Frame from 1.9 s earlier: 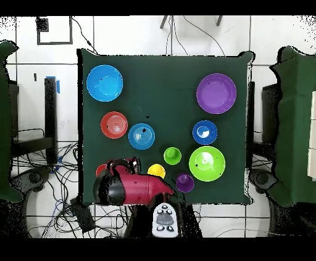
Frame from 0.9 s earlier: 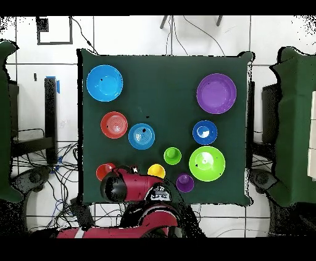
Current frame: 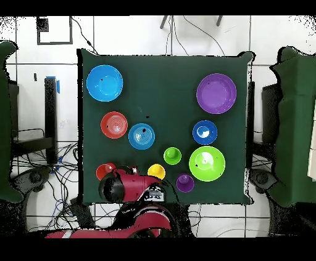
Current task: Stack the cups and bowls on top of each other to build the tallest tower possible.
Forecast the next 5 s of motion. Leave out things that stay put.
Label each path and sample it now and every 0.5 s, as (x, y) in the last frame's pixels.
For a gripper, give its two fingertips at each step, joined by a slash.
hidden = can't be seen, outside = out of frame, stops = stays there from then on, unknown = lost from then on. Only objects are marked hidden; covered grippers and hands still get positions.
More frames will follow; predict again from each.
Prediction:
gripper: (125, 168)/(134, 167) (126, 165)/(135, 163) (128, 162)/(136, 161) (130, 166)/(138, 165) stops

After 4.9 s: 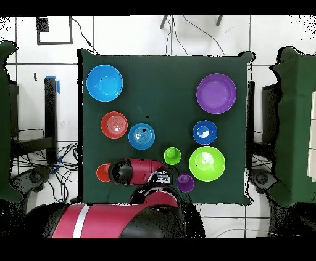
gripper: (131, 165)/(140, 165) (131, 165)/(140, 165) (131, 165)/(140, 165) (131, 165)/(140, 165) (133, 157)/(142, 157) (137, 145)/(146, 146) (137, 136)/(147, 137) (142, 134)/(152, 136) (145, 133)/(154, 135) (147, 136)/(155, 138) (147, 136)/(155, 138)

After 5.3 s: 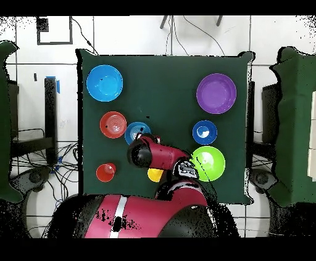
small ribbed blue bowl: (138, 134) (138, 130) (139, 124) (143, 118) (145, 116) (147, 115) (149, 113) stops
gripper: (147, 134)/(155, 136) (147, 127)/(156, 128) (147, 117)/(155, 118) (150, 110)/(159, 111) (154, 109)/(163, 109) (153, 105)/(162, 106) (156, 103)/(165, 104) stops

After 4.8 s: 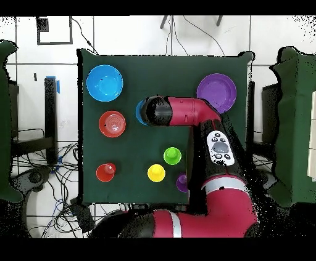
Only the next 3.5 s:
gripper: (156, 101)/(166, 102) (153, 102)/(163, 103) (148, 104)/(158, 104) (146, 105)/(156, 106) (137, 105)/(147, 106) (123, 106)/(134, 107) (116, 107)/(126, 109) (114, 108)/(123, 111)

